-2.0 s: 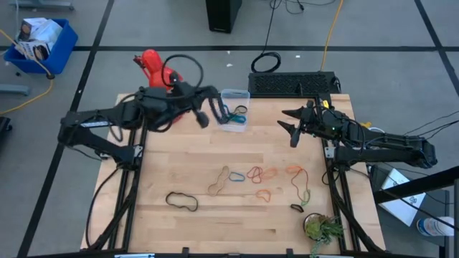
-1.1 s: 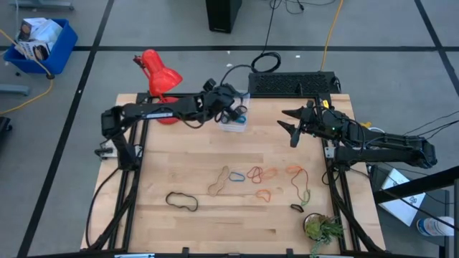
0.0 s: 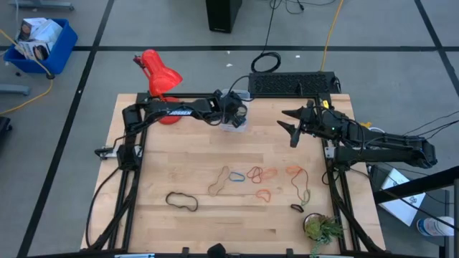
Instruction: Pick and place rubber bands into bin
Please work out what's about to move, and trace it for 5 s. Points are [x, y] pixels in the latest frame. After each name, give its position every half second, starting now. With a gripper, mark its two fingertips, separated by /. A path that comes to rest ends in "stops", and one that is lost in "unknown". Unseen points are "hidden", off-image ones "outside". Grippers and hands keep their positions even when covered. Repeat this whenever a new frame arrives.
tan rubber band: [219, 181] [219, 181] [219, 181] [219, 181] [219, 181] [219, 181] [219, 181] [219, 181] [220, 177] [223, 163] [229, 130]
robot's left gripper: [234, 105]/[235, 106] [230, 101]/[234, 105] [232, 98]/[237, 104] [227, 127]/[226, 137] [219, 157]/[218, 167] [218, 165]/[221, 173] [218, 169]/[222, 176] [218, 169]/[221, 175] [220, 172]/[220, 173] [223, 160]/[223, 161] [230, 121]/[230, 121]

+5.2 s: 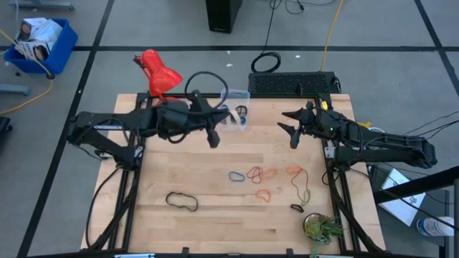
tan rubber band: [232, 118] [229, 94] [233, 102] [235, 107] hidden hidden hidden [232, 114] stops
robot's left gripper: [230, 110]/[230, 111] [226, 87]/[226, 87] [231, 91]/[232, 92] [233, 103]/[233, 103] [233, 104]/[234, 106] [232, 103]/[235, 107] [233, 98]/[239, 108] [216, 118]/[218, 130] [220, 144]/[220, 157] [236, 158]/[235, 170] [233, 167]/[232, 178]

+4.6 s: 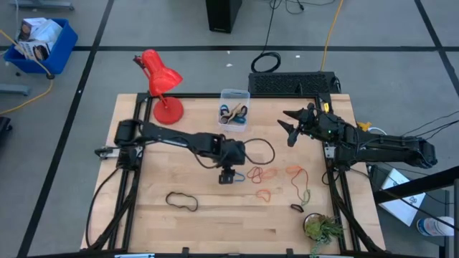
blue rubber band: [237, 176] [237, 176] [237, 176] [237, 176] [236, 173] [237, 153] [240, 129] [240, 119] stops
robot's left gripper: [236, 161]/[235, 172] [233, 167]/[232, 178] [232, 170]/[232, 175] [232, 173]/[232, 173] [231, 170]/[231, 170] [232, 145]/[232, 145] [238, 119]/[238, 119] [235, 104]/[235, 104] [233, 110]/[233, 111] [232, 109]/[234, 111] [234, 104]/[238, 110]

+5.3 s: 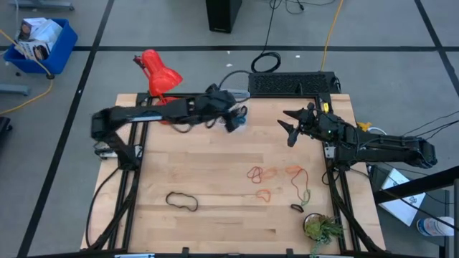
black rubber band: [181, 201] [181, 201] [181, 201] [181, 201] [181, 201] [181, 201] [182, 201] [194, 193] [215, 158] [221, 119] [227, 113]
robot's left gripper: [234, 99]/[239, 108] [208, 141]/[208, 152] [188, 168]/[187, 179] [191, 183]/[190, 193] [189, 190]/[188, 200] [186, 191]/[186, 198] [189, 193]/[189, 193] [193, 194]/[193, 195] [214, 150]/[214, 150] [216, 90]/[217, 91] [233, 83]/[233, 83]

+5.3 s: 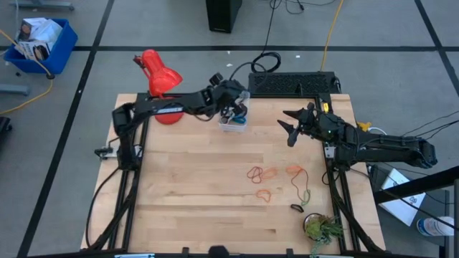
robot's left gripper: [236, 87]/[237, 87] [236, 96]/[237, 97] [229, 101]/[230, 101] [231, 103]/[232, 105] [230, 104]/[232, 106] [232, 105]/[234, 107] [237, 96]/[238, 99] [211, 113]/[212, 116] [190, 130]/[191, 133] [176, 137]/[176, 140] [172, 139]/[172, 142]

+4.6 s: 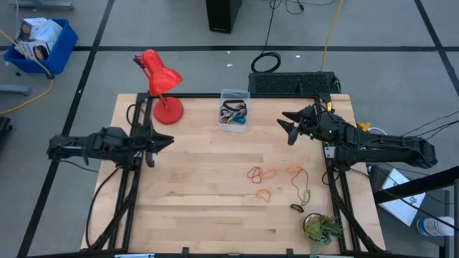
red rubber band: [255, 174] [255, 174] [255, 174] hidden hidden hidden hidden hidden hidden hidden [264, 118]
robot's right gripper: [277, 119]/[282, 113] [275, 117]/[279, 111] [258, 125]/[261, 116] [252, 152]/[253, 145] [251, 172]/[250, 165] [249, 173]/[248, 167] [250, 174]/[249, 169] [250, 172]/[250, 172] [245, 162]/[245, 162] [251, 129]/[251, 129] [263, 104]/[263, 104]

